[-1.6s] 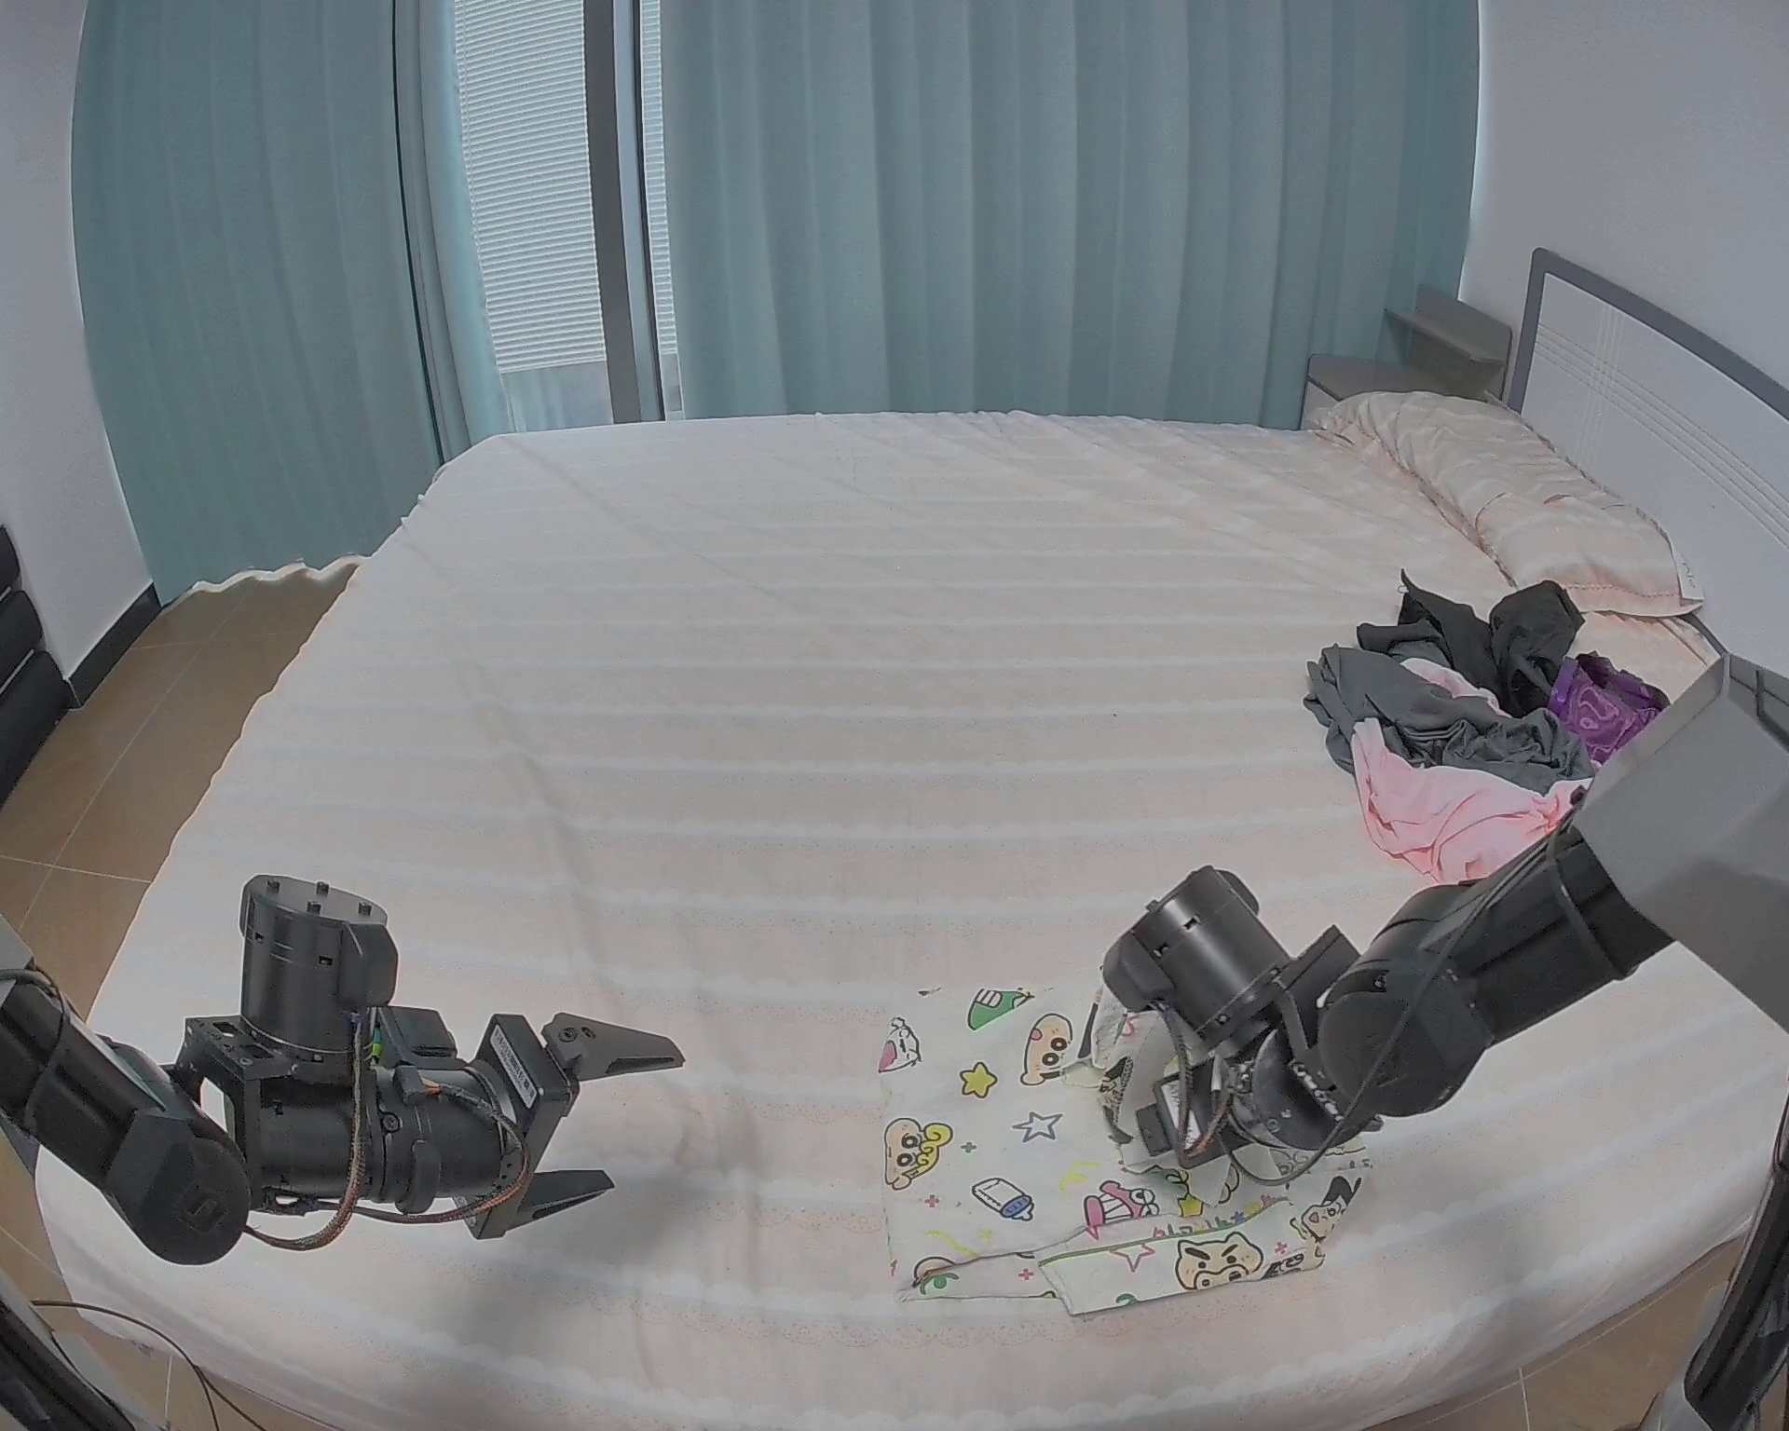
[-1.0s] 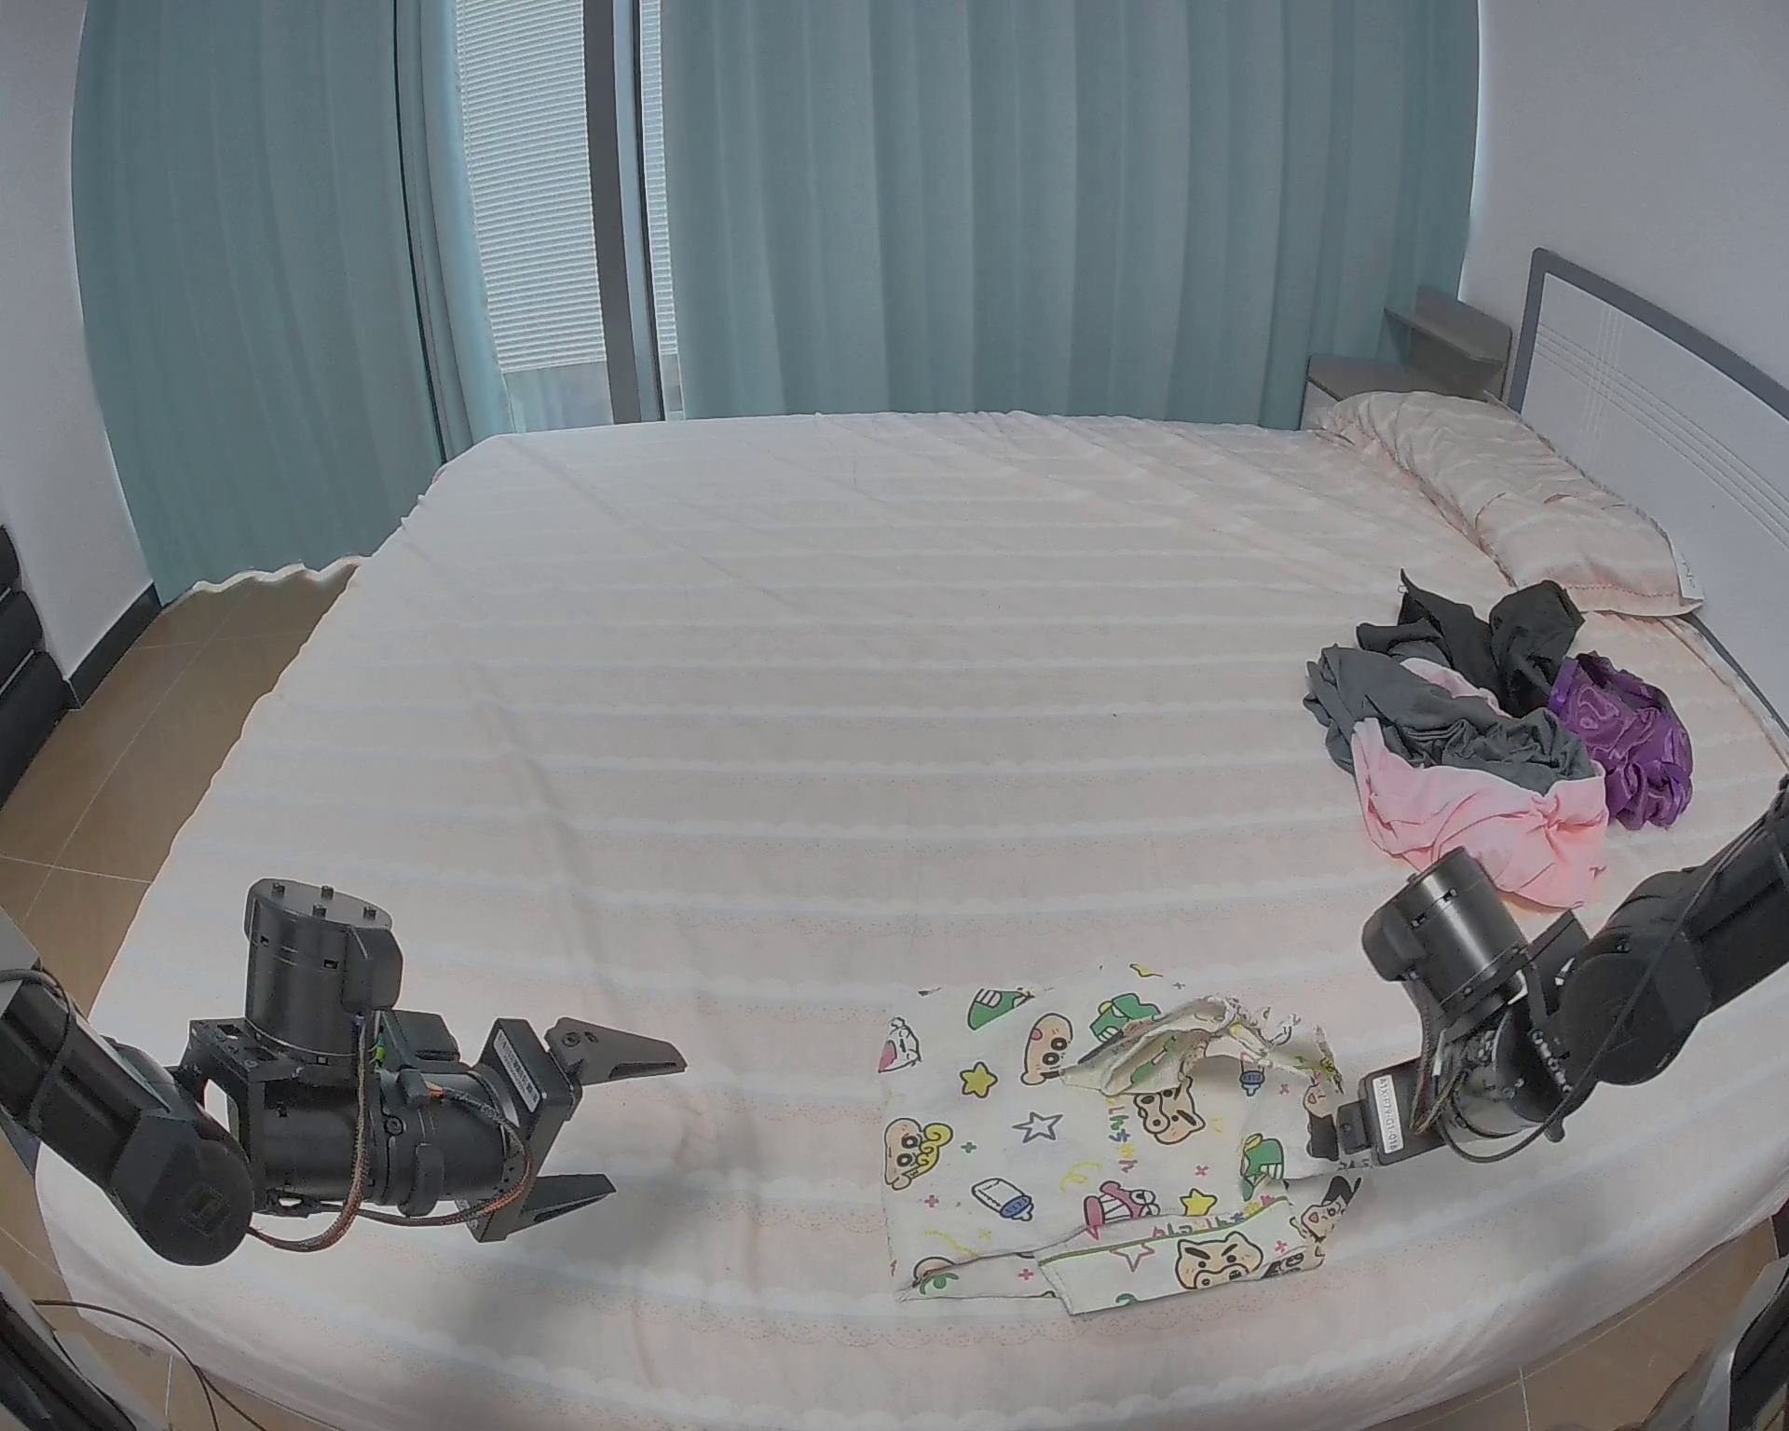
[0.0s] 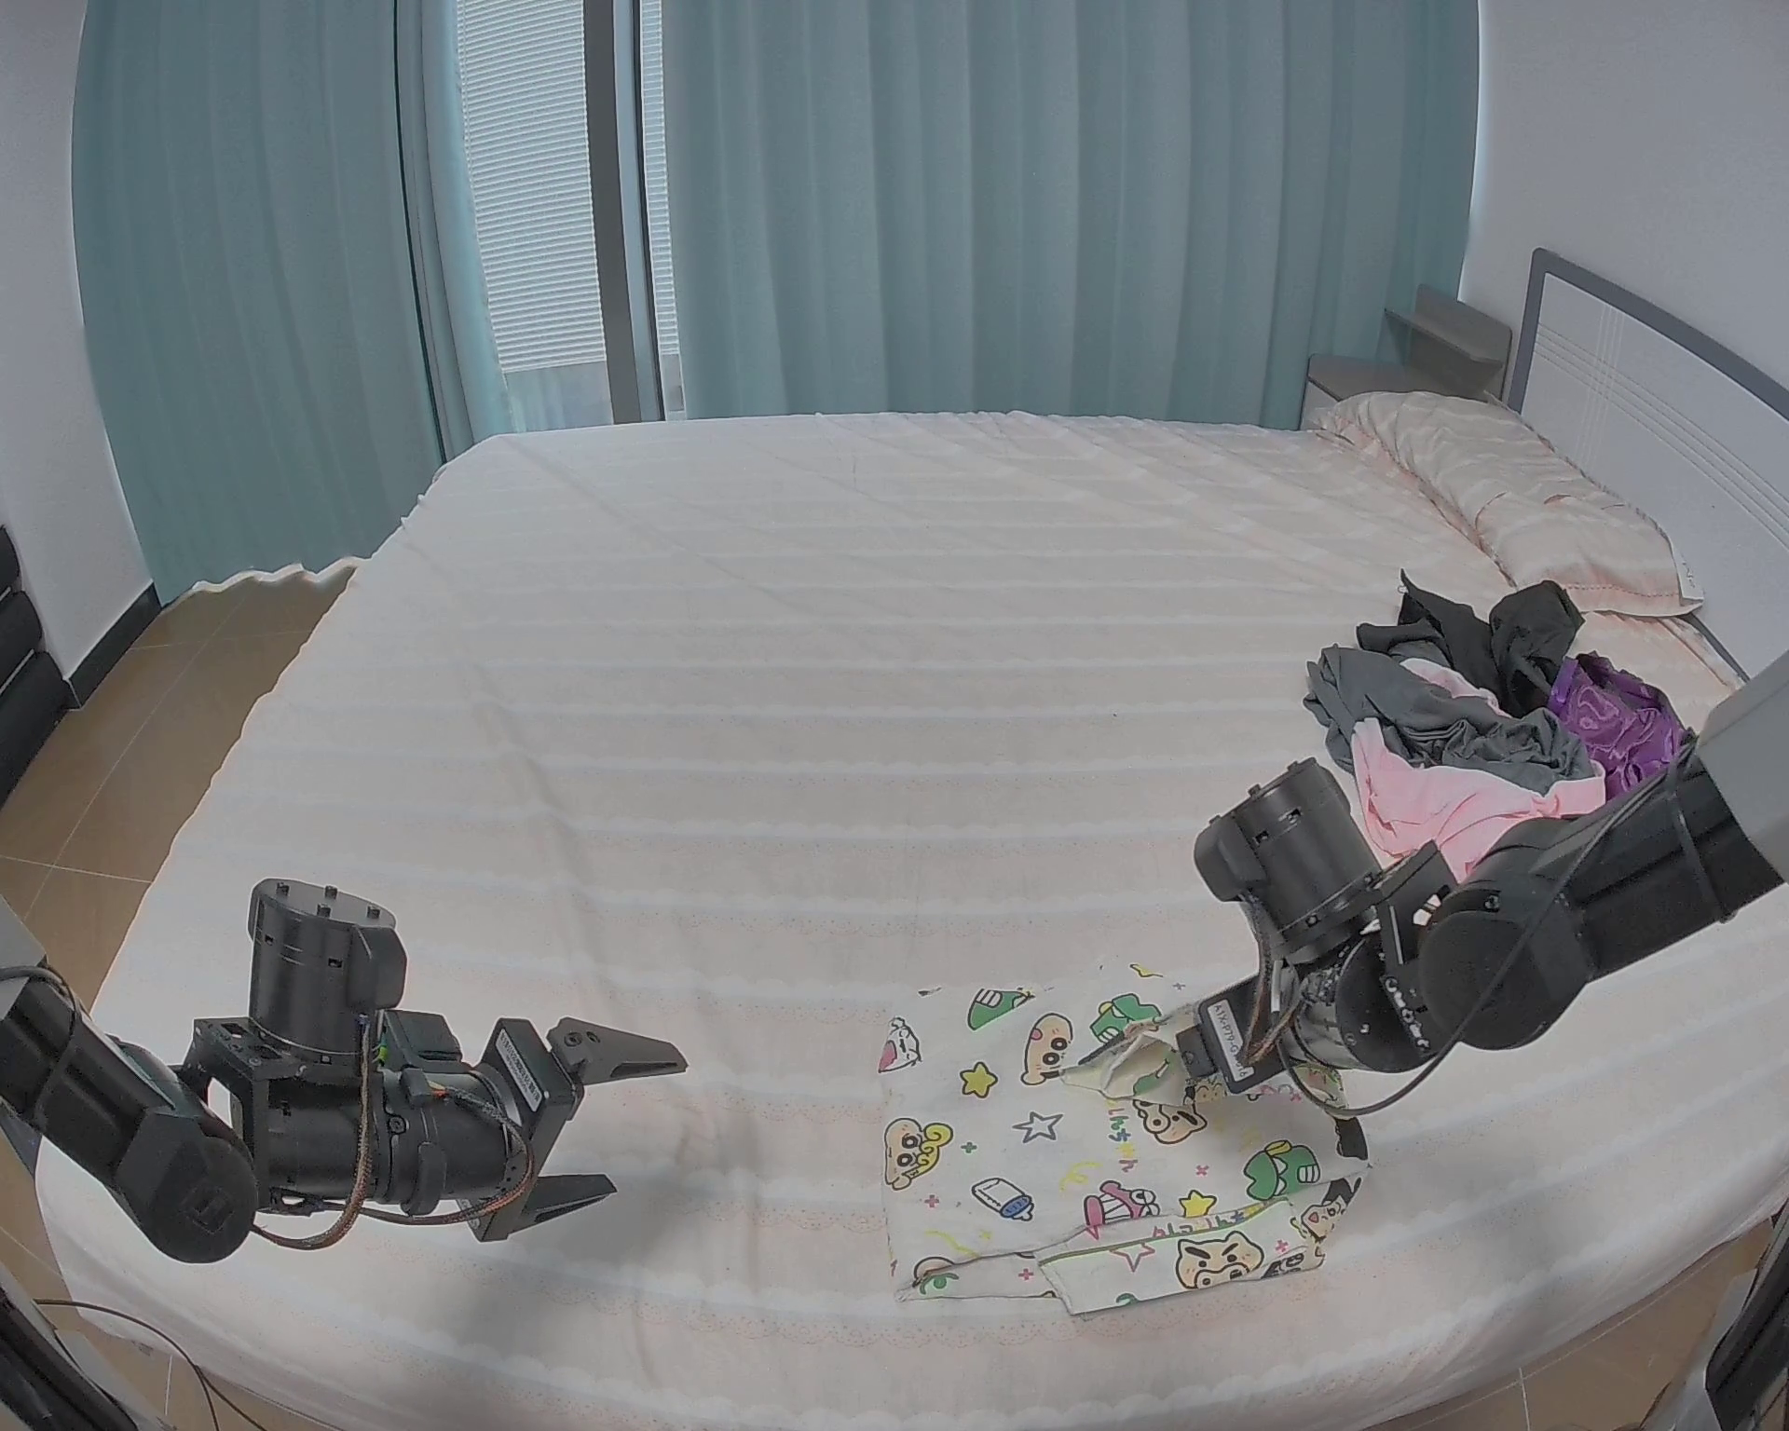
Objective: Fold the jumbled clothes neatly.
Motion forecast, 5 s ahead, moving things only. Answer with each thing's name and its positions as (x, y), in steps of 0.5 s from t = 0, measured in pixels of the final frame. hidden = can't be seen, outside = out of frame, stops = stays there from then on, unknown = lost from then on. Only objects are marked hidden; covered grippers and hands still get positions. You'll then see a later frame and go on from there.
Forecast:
robot's right gripper: (1278, 1002) (1230, 1004) (1177, 1024) (1308, 991) (1432, 985) (1439, 899) (1372, 926) (1313, 944) (1322, 929) (1352, 964) (1338, 1109)

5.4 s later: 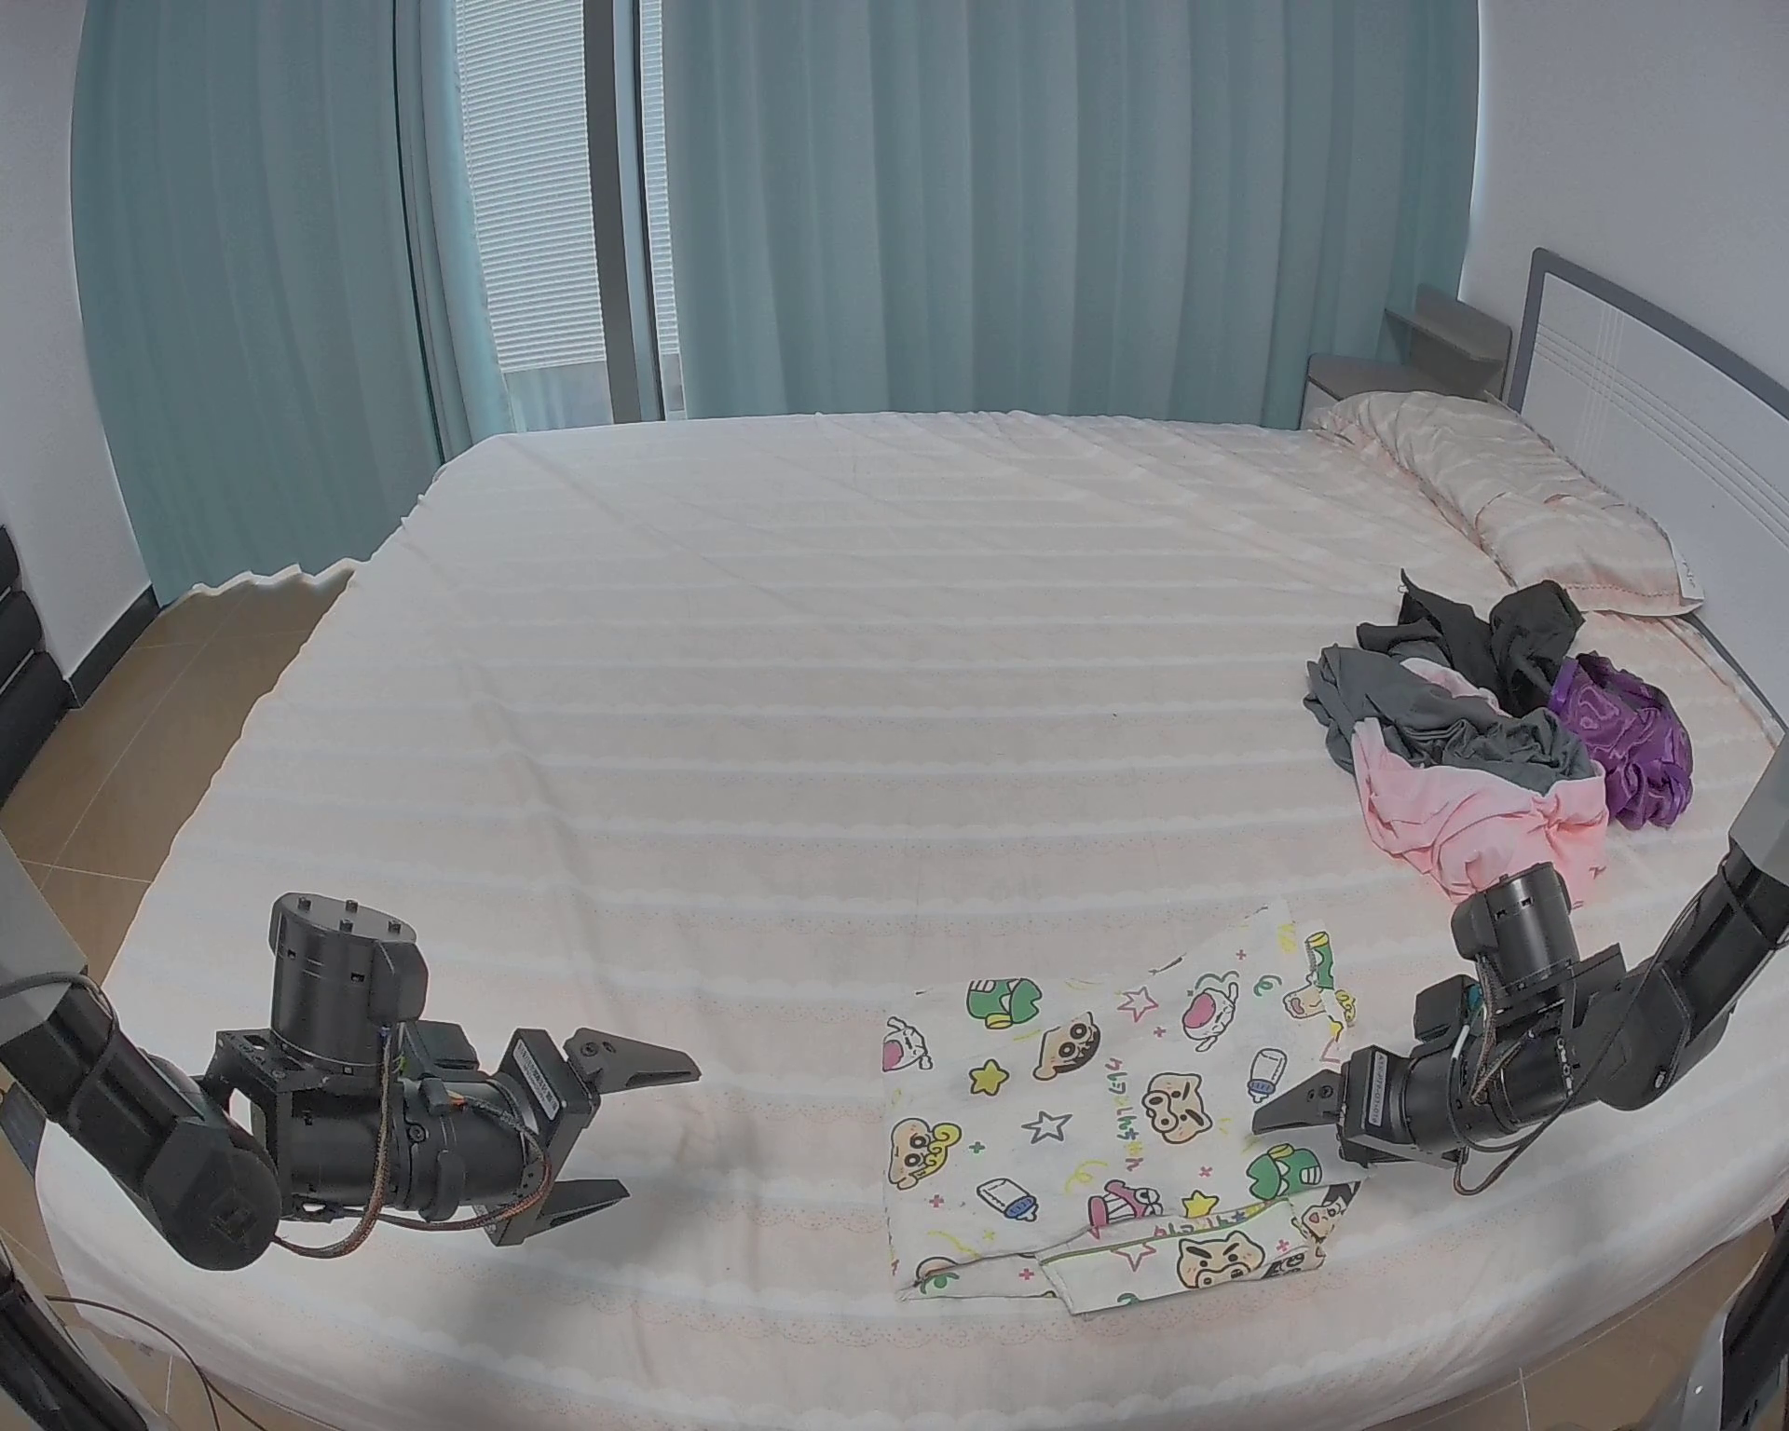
robot's right gripper: (1334, 1132) (1339, 1146) (1364, 1154) (1419, 1171) (1429, 1197) (1441, 1216) (1436, 1146) (1367, 977) (1301, 950) (1316, 958) (1340, 962)

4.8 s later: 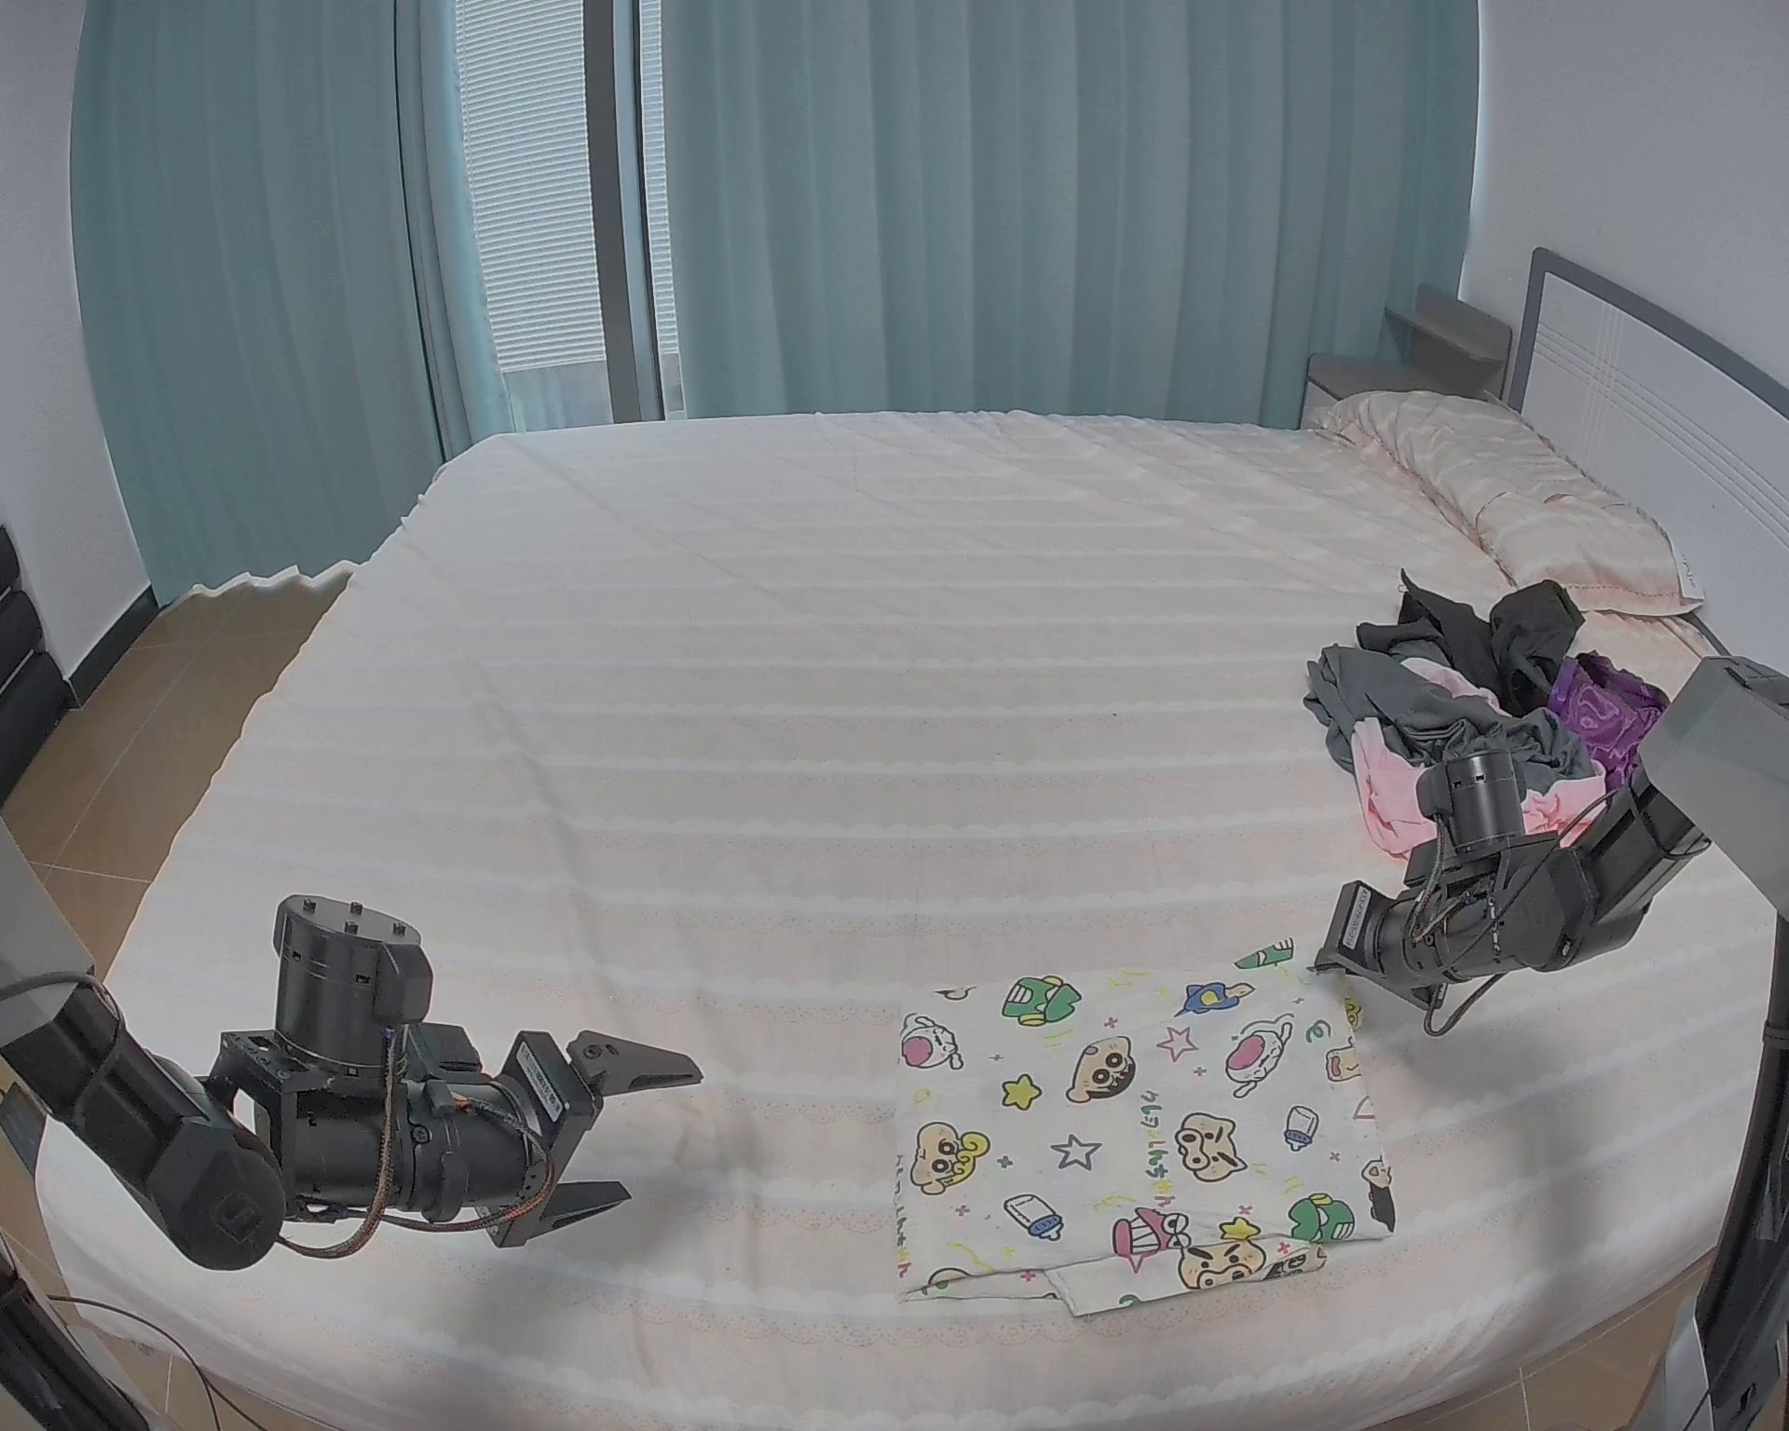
white cartoon-print garment: (1138, 1124) (1138, 1124) (1138, 1124) (1136, 1124) (1133, 1125) (1127, 1131) (1119, 1140) (1117, 1148) (1120, 1153) (1124, 1161) (1127, 1168)
robot's left gripper: (625, 1138) (645, 1126) (788, 1088) (909, 1105) (933, 1118) (922, 1127) (920, 1130) (913, 1132) (912, 1134) (899, 1144) (855, 1130)
robot's right gripper: (1339, 959) (1358, 990) (1345, 1059) (1296, 1108) (1272, 1101) (1275, 1103) (1281, 1097) (1286, 1091) (1292, 1089) (1294, 1093) (1342, 1120)

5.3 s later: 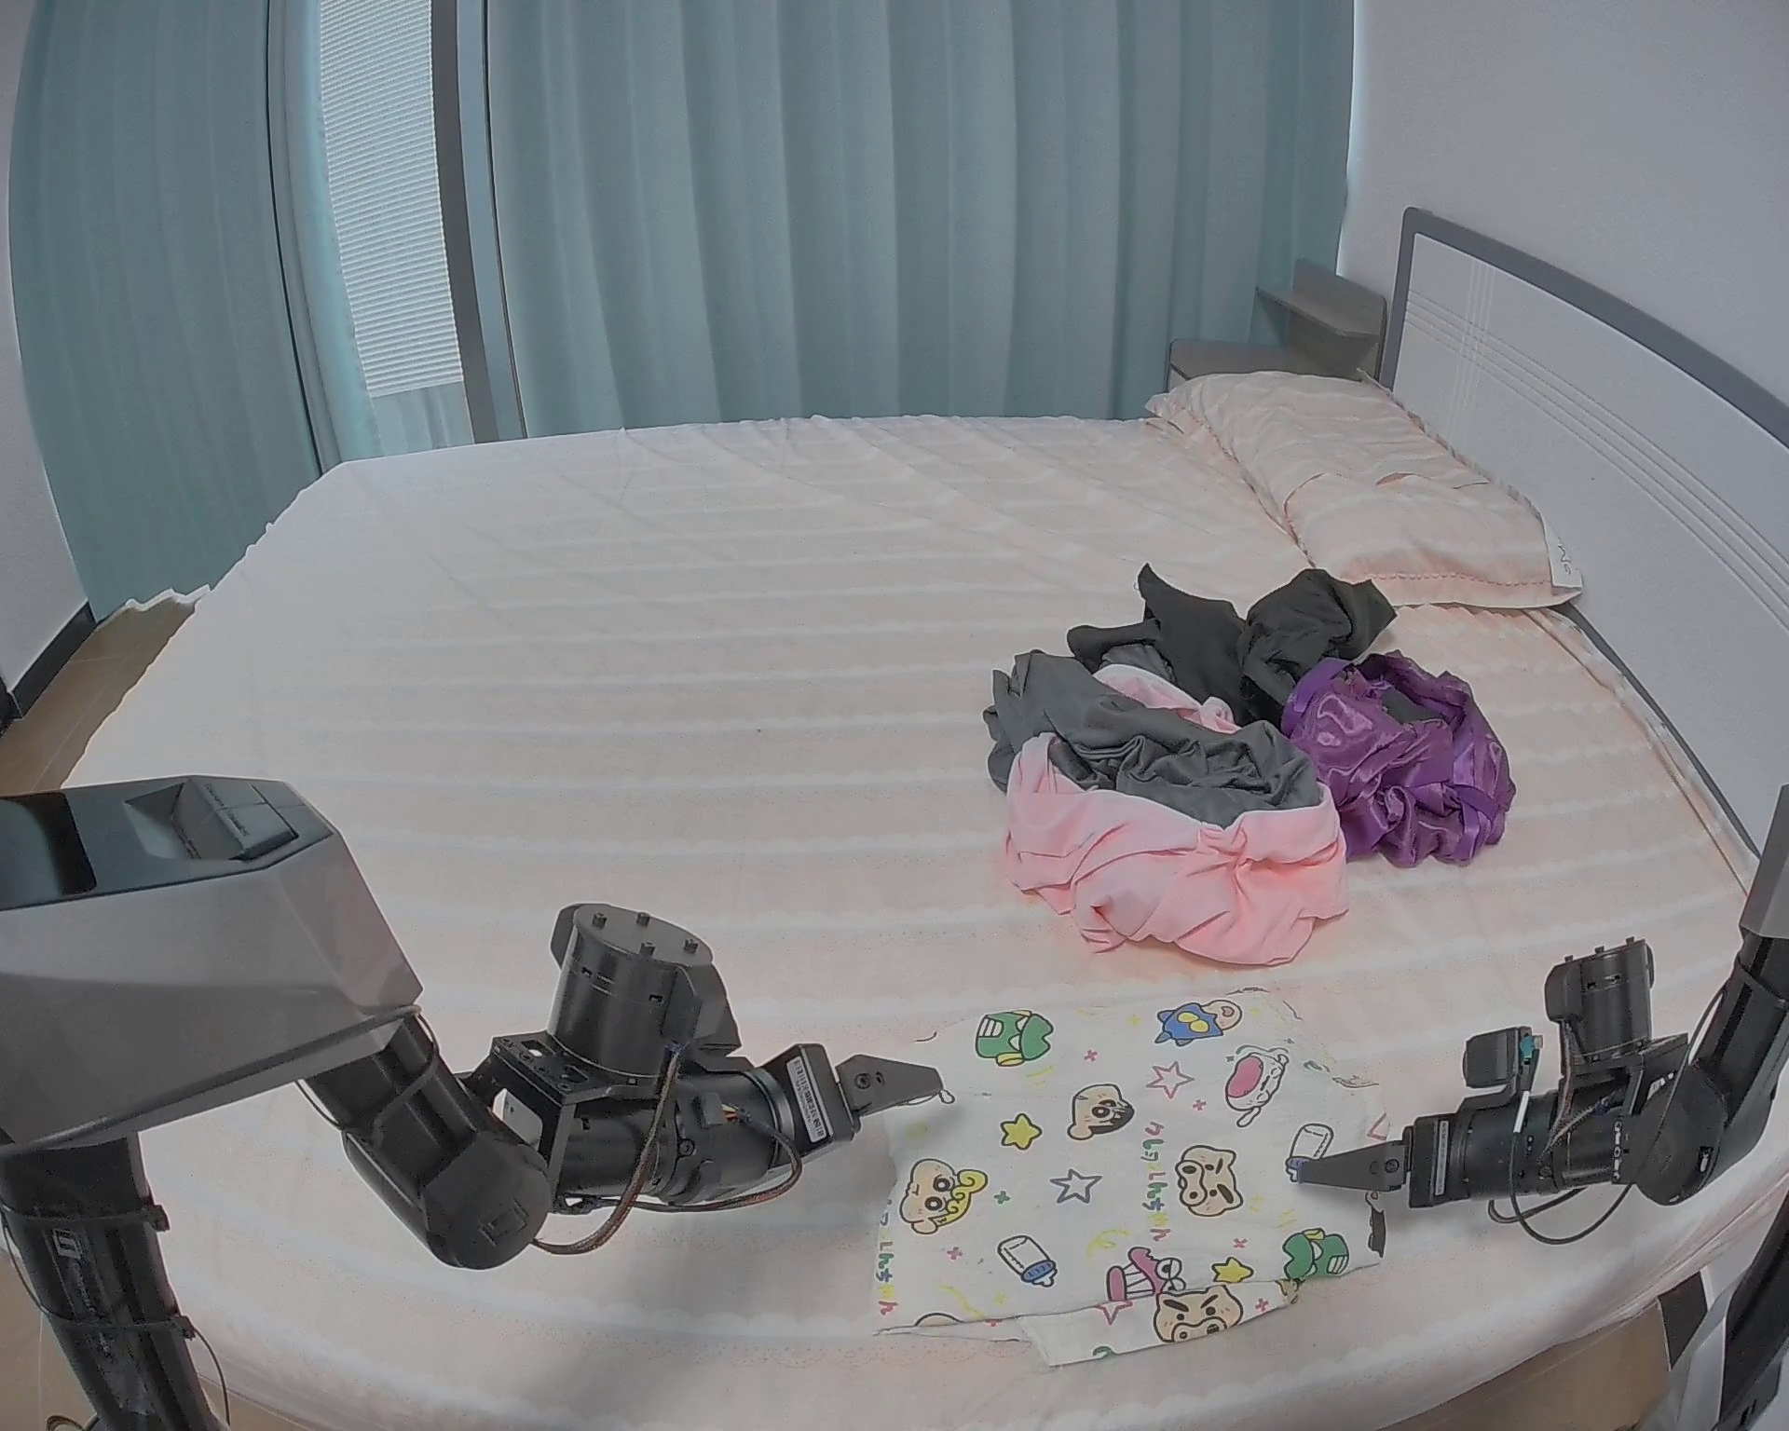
robot's left gripper: (847, 1116) (848, 1109) (882, 1040) (945, 1082) (940, 1162) (936, 1143) (931, 1140) (936, 1155) (941, 1107) (914, 1100) (707, 950)
robot's right gripper: (1373, 1161) (1385, 1221) (1404, 1248) (1419, 1195) (1382, 1047) (1311, 1007) (1302, 1009) (1314, 996) (1357, 988) (1383, 1042) (1478, 1020)

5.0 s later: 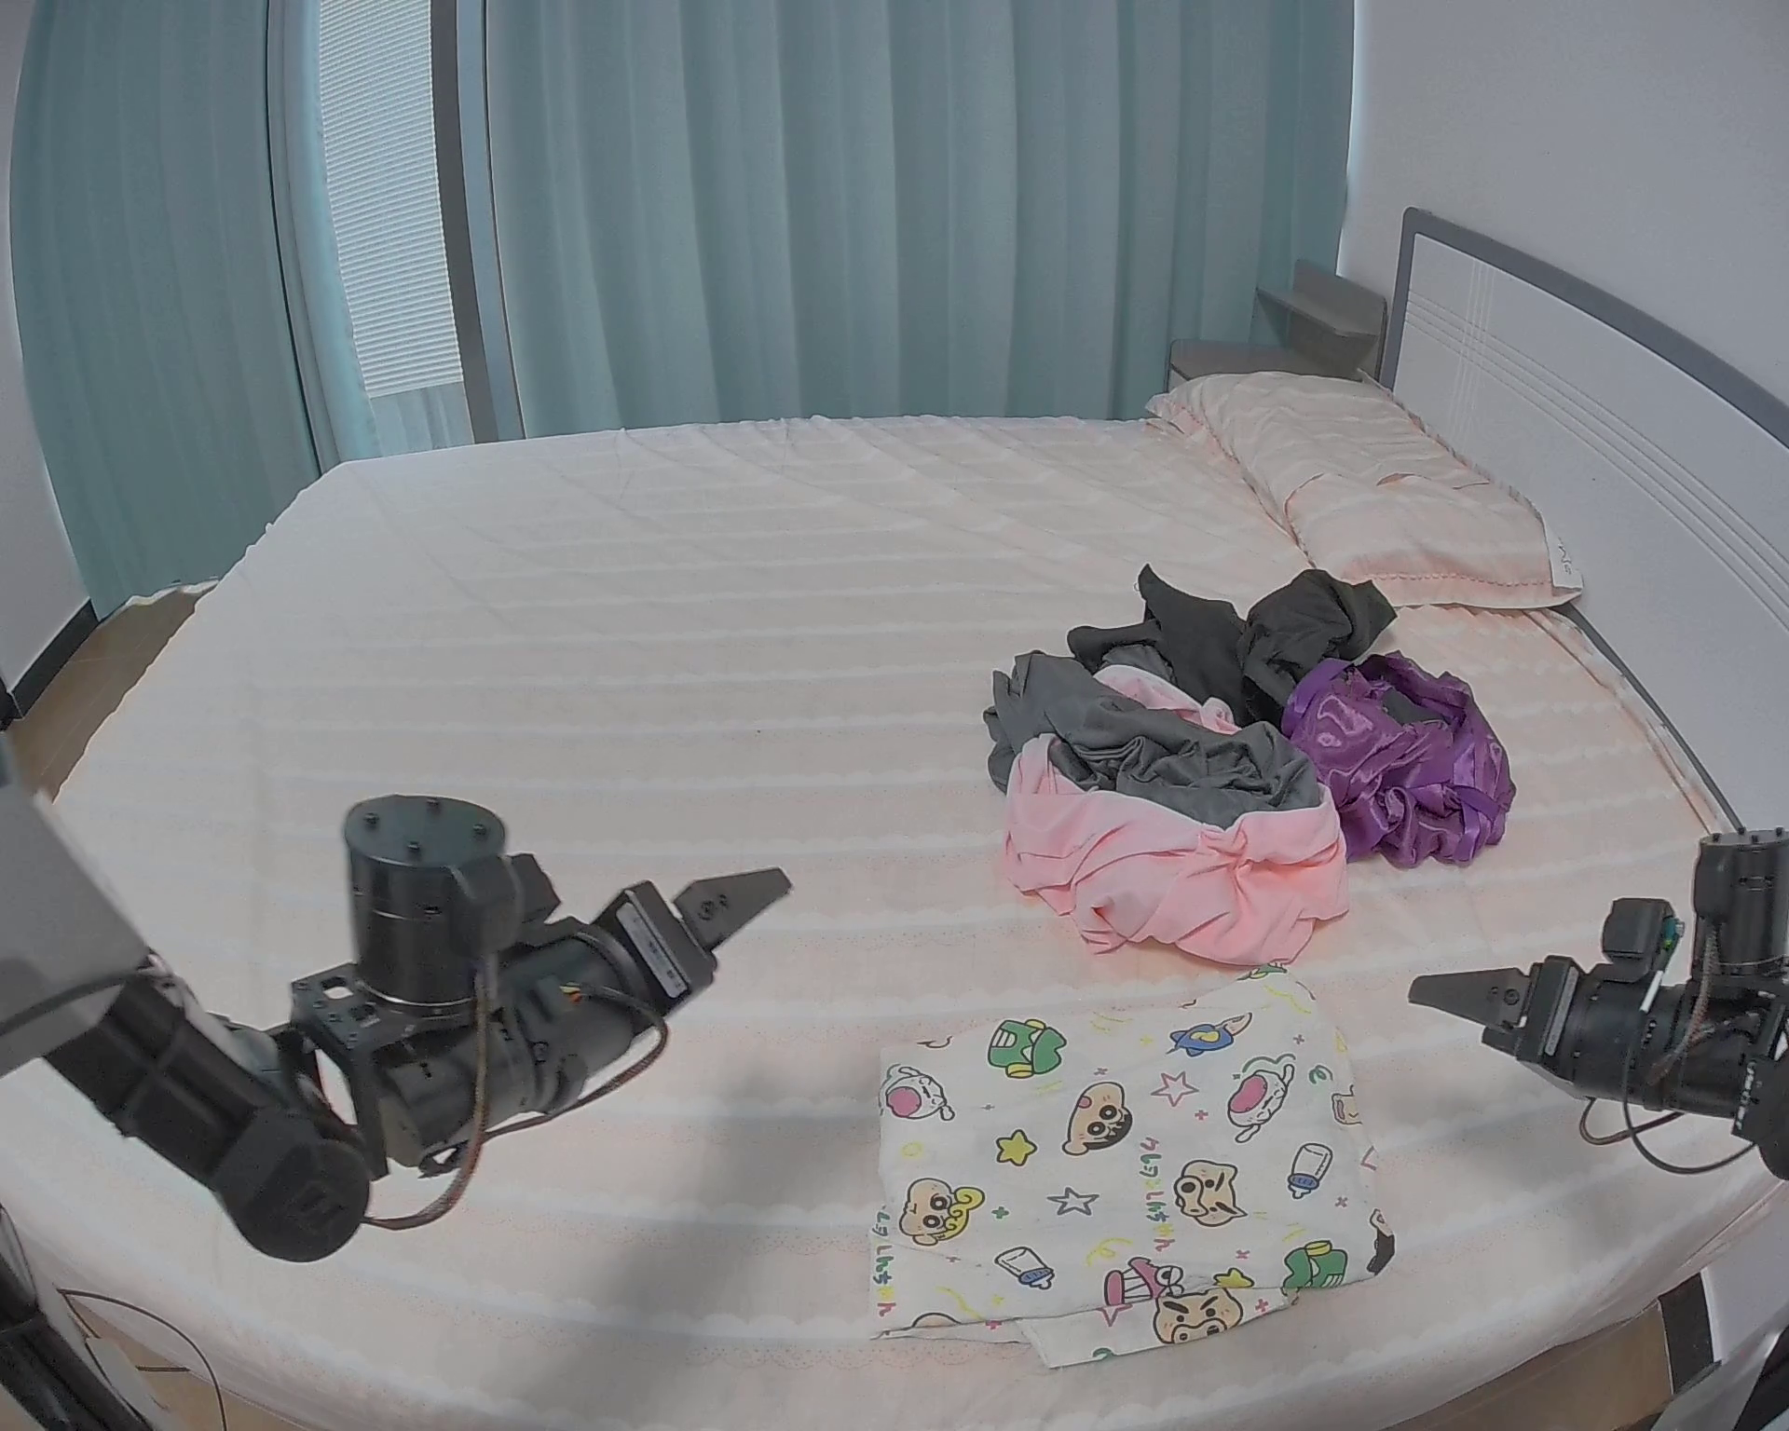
robot's left gripper: (707, 950) (316, 842) (54, 956) outside outside (37, 1216) (30, 1218) (116, 1246) stops
robot's right gripper: (1478, 1020) (1619, 1043) (1662, 1199) (1710, 1214) (1746, 1195) (1721, 1220) (1733, 1219) (1702, 1249) (1724, 1223) (1746, 1202) (1743, 1203)

